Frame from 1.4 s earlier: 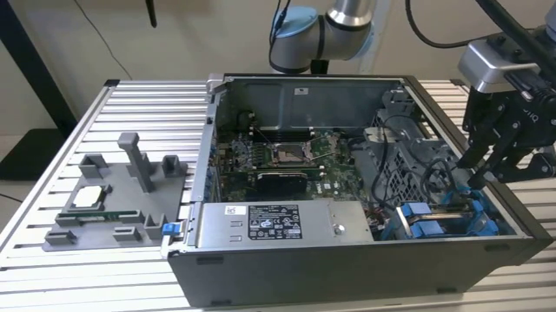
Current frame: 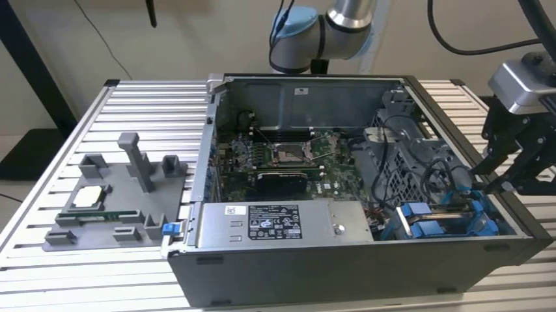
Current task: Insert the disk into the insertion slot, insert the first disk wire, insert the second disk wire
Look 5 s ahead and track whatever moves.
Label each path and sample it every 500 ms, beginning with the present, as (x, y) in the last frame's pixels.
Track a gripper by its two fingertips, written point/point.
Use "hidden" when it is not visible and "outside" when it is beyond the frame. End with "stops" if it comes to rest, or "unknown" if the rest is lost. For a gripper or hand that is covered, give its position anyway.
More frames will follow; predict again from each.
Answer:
gripper: (477, 148)/(514, 207) (476, 150)/(512, 208) (474, 150)/(509, 209) (472, 149)/(504, 207) (471, 148)/(500, 207) (470, 142)/(494, 200) (474, 146)/(499, 206) (475, 146)/(497, 206) (474, 162)/(485, 196) (478, 170)/(484, 189) (480, 172)/(485, 190)

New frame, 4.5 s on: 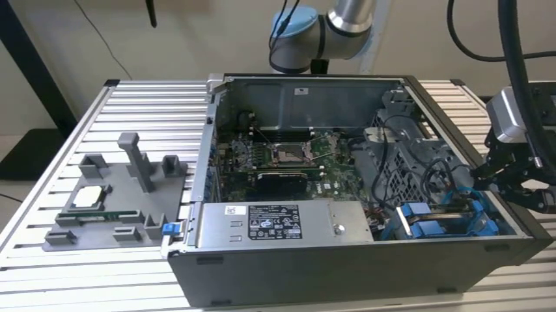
black disk cable: (437, 179) (438, 178) (438, 177) (438, 175) (437, 171) (435, 165) (434, 165) (429, 165) (426, 167) (424, 169) (422, 172)
gripper: (478, 170)/(484, 189) (480, 172)/(485, 190) (479, 172)/(485, 191) (476, 169)/(481, 187) (474, 160)/(480, 179) (475, 150)/(481, 169) (471, 149)/(477, 168) (460, 147)/(466, 165) (447, 146)/(452, 164) (440, 156)/(447, 174) (441, 165)/(448, 183)

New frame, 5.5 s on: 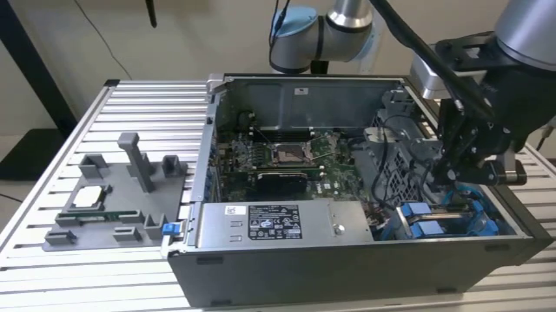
black disk cable: (420, 175) (420, 176) (420, 177) (420, 177) (420, 178) (420, 179) (422, 181) (424, 183) stops
gripper: (438, 169)/(446, 187) (437, 172)/(446, 190) (437, 173)/(446, 190) (437, 173)/(446, 190) (437, 174)/(445, 192) (438, 179)/(446, 196) (440, 183)/(449, 200) (443, 186)/(451, 204) stops

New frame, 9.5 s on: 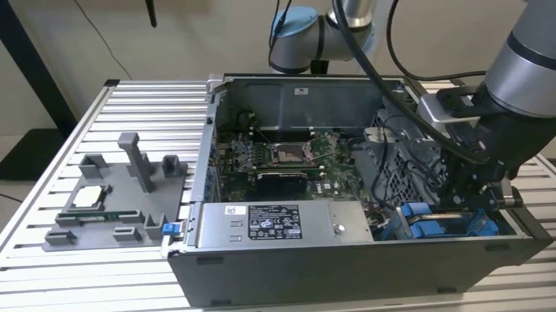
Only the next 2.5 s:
gripper: (439, 169)/(467, 223) (443, 162)/(473, 216) (446, 158)/(476, 212) (449, 150)/(481, 205) (453, 143)/(486, 198) (453, 143)/(486, 198)

